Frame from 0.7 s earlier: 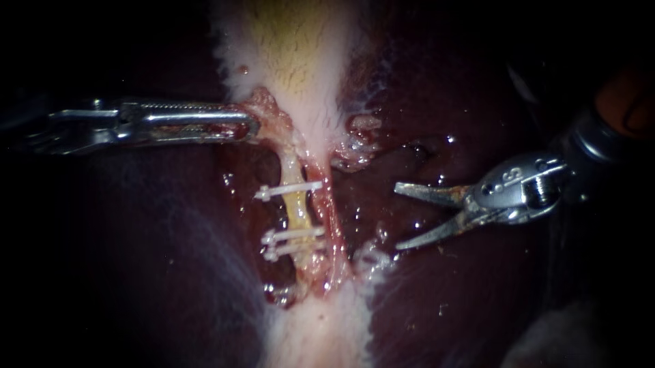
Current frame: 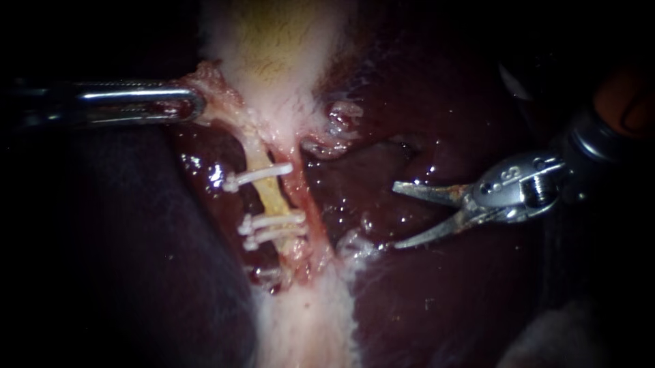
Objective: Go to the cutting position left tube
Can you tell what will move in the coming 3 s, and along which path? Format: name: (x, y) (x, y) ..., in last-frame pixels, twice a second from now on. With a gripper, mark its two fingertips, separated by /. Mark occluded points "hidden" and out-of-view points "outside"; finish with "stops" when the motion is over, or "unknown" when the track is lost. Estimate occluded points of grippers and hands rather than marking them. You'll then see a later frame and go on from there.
yellow tube with white clips: (271, 196) (273, 200) (272, 201) (271, 202) (267, 204) (250, 210) (242, 212)
left gripper: (202, 97)/(201, 109) (207, 107)/(205, 119) (209, 111)/(207, 122) stops
right gripper: (393, 186)/(395, 245) (326, 192)/(323, 251) (290, 192)/(284, 246) (263, 190)/(253, 238) (234, 193)/(225, 238) (201, 205)/(202, 256) (186, 209)/(187, 261)

